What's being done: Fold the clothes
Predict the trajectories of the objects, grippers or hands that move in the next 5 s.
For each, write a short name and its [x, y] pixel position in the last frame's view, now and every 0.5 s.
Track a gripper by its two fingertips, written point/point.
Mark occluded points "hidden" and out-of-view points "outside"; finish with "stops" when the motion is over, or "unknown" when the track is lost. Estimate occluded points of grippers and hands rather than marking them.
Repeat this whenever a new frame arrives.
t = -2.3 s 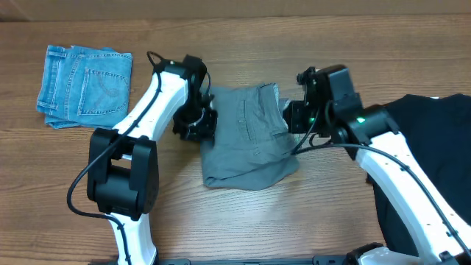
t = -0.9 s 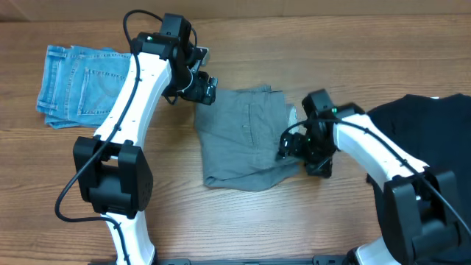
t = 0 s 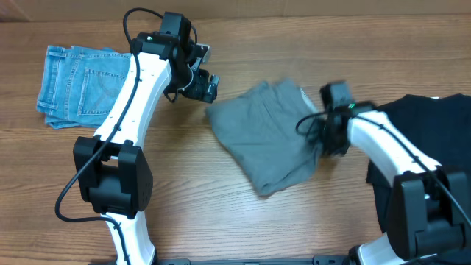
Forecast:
grey folded shorts: [269, 135] [272, 134] [268, 139] [265, 144] [267, 146] [268, 149] [260, 149] [255, 149] [263, 149] [265, 151] [266, 153]
robot's left gripper: [184, 89]/[215, 95] [208, 101]/[233, 113] [214, 124]/[214, 125] [206, 145]/[207, 146] [209, 110]/[226, 118] [237, 128]/[244, 131] [222, 136]/[224, 136] [202, 131]/[228, 138] [196, 109]/[226, 119] [191, 129]/[221, 130] [207, 136]/[233, 139]
robot's right gripper: [314, 137]/[325, 142] [303, 126]/[325, 134] [276, 158]/[295, 165] [297, 175]/[304, 179] [300, 152]/[319, 160] [307, 154]/[317, 160] [314, 151]/[321, 154] [287, 150]/[300, 153] [302, 173]/[307, 176] [301, 148]/[313, 153] [292, 161]/[304, 165]

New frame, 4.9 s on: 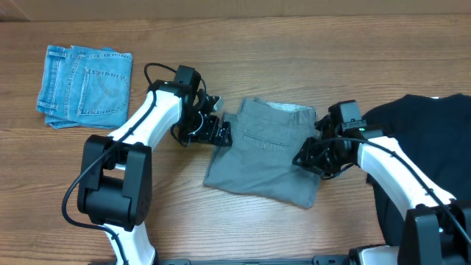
grey folded shorts: [266, 152] [265, 154] [264, 155] [262, 156] [258, 157] [258, 157] [258, 157] [261, 157] [263, 156] [259, 152] [237, 131]
robot's left gripper: [203, 140]/[231, 143] [223, 147]/[239, 150] [220, 161]/[220, 161] [215, 160]/[215, 160] [191, 152]/[217, 158] [194, 148]/[221, 148] [205, 159]/[228, 158] [224, 167]/[235, 162] [230, 161]/[242, 151] [244, 160]/[245, 159] [228, 115]/[228, 114]
robot's right gripper: [294, 162]/[303, 166] [301, 153]/[316, 159] [306, 161]/[318, 166] [307, 163]/[308, 164] [307, 152]/[313, 154] [297, 165]/[303, 167] [298, 167]/[303, 169] [298, 167]/[304, 169] [299, 168]/[303, 169] [299, 170]/[305, 173] [303, 132]/[313, 135]

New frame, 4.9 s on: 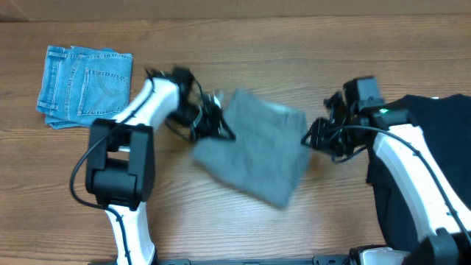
grey folded shorts: [255, 147] [167, 66] [120, 33] [88, 18] [90, 25] [92, 28] [99, 50] [96, 70] [94, 82] [93, 86] [93, 87]
blue folded jeans: [86, 87] [86, 87] [86, 87] [86, 87] [86, 87] [86, 87] [85, 89] [81, 99] stops
robot's left gripper: [232, 137]/[233, 136] [160, 37]/[160, 37] [89, 0]/outside outside outside outside [95, 51]/[95, 50] [79, 79]/[82, 77] [53, 106]/[71, 94] [47, 109]/[60, 97] [83, 112]/[83, 112]
robot's right gripper: [302, 141]/[312, 144] [304, 131]/[315, 134] [305, 134]/[315, 138] [305, 142]/[316, 145] [306, 145]/[316, 149] [306, 145]/[316, 149] [306, 145]/[316, 149] [305, 144]/[316, 148] [306, 145]/[316, 148] [305, 144]/[316, 147] [303, 140]/[314, 143]

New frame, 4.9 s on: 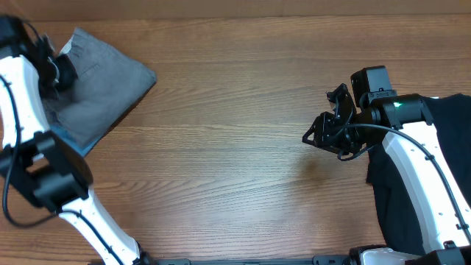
grey folded shorts: [93, 87] [93, 88] [93, 88] [93, 88] [93, 88] [92, 82] [93, 75] [96, 68] stops
blue folded jeans: [80, 102] [80, 102] [80, 102] [80, 102] [80, 102] [81, 96] [85, 90] [91, 84] stops
robot's left gripper: [73, 85]/[73, 85] [86, 114]/[89, 112] [54, 96]/[62, 91] [69, 127]/[74, 124] [49, 124]/[59, 118] [86, 147]/[86, 147] [120, 115]/[120, 115] [126, 129]/[137, 124] [99, 123]/[142, 120] [110, 149]/[158, 146] [116, 146]/[162, 143]
robot's right gripper: [303, 140]/[314, 143] [303, 139]/[313, 143] [303, 139]/[313, 143] [302, 140]/[313, 143] [302, 139]/[313, 142] [301, 137]/[313, 141] [301, 134]/[313, 138] [300, 127]/[313, 131] [324, 104]/[361, 99] [333, 145]/[372, 136] [345, 126]/[390, 119]

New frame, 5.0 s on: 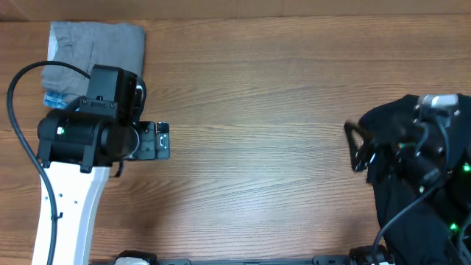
robot's left gripper: [116, 145]/[162, 143] [118, 145]/[164, 142] [118, 145]/[164, 142] [118, 145]/[164, 142] [118, 144]/[164, 142] [109, 115]/[158, 116] [116, 153]/[161, 155] [135, 160]/[174, 163] stops
robot's right gripper: [347, 120]/[394, 113] [330, 143]/[370, 135] [322, 159]/[359, 151] stops

